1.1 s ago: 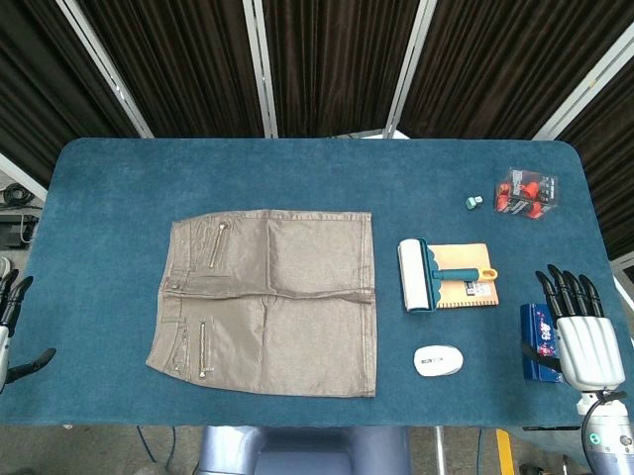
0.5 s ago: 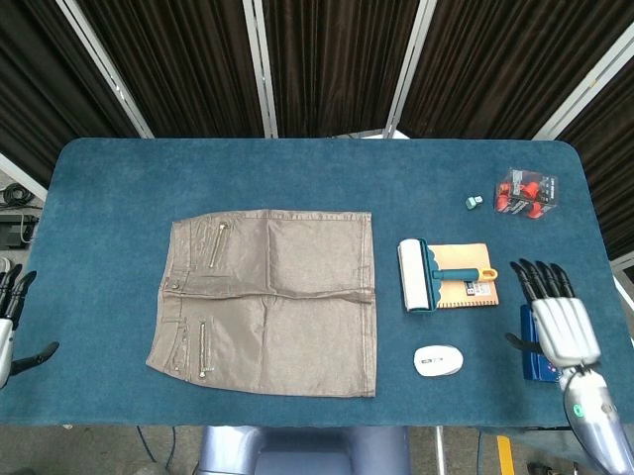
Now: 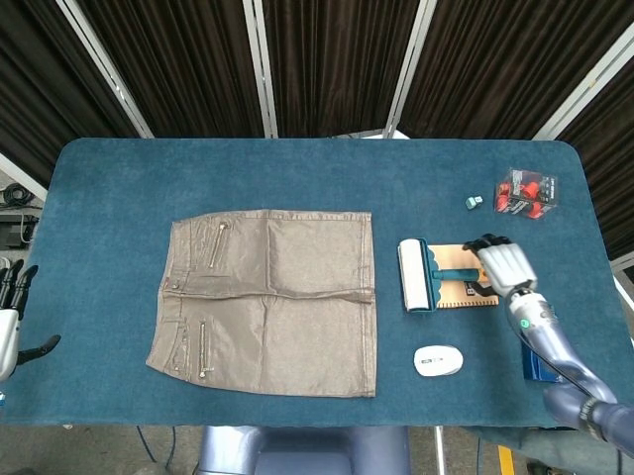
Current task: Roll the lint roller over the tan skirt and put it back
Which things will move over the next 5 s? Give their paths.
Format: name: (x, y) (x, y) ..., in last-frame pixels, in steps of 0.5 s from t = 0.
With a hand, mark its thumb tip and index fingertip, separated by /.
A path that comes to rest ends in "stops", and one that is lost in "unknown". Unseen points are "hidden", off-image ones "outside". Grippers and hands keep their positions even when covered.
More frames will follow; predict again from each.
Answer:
teal lint roller with yellow handle tip: (436, 275) (434, 275) (439, 273) (422, 267) (371, 268) (296, 313) (298, 325) (341, 284) (335, 295) (307, 336) (303, 344)
left robot hand: (59, 336)/(38, 266) (58, 334)/(35, 264) (57, 335)/(33, 265) (58, 335)/(35, 264) (58, 333)/(36, 263) (48, 332)/(21, 262) (48, 332)/(22, 262) (52, 332)/(27, 263) stops
right robot hand: (467, 283)/(464, 246) (446, 287)/(437, 257) (453, 281)/(444, 258) (440, 273)/(431, 252) (384, 267)/(375, 250) (300, 302)/(291, 295) (302, 313)/(292, 307) (354, 271)/(339, 261) (349, 276)/(331, 272) (325, 319)/(299, 314) (323, 327)/(296, 323)

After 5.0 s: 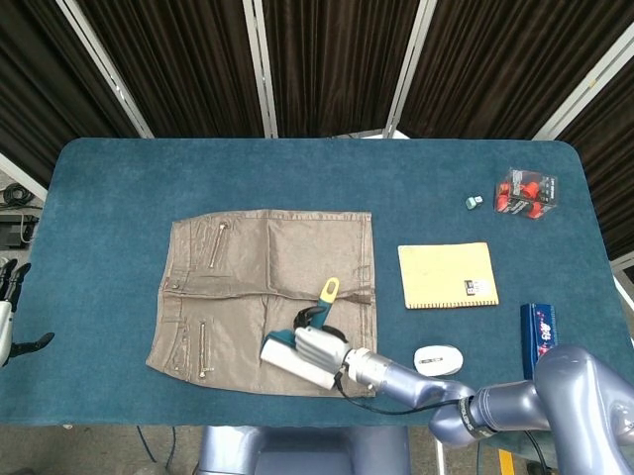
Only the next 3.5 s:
teal lint roller with yellow handle tip: (303, 344) (341, 286) (331, 310) (325, 331) (359, 295) (411, 259) (435, 255) (433, 257)
left robot hand: (54, 333)/(30, 263) (54, 334)/(33, 264) (56, 334)/(34, 265) (55, 334)/(32, 265) (56, 335)/(35, 265) (58, 337)/(38, 266) (61, 337)/(42, 267) (64, 340)/(46, 268)
right robot hand: (323, 327)/(296, 323) (361, 273)/(336, 268) (352, 297)/(326, 292) (345, 315)/(319, 313) (380, 283)/(355, 277) (433, 252)/(410, 240) (460, 253)/(437, 237) (438, 261)/(438, 226)

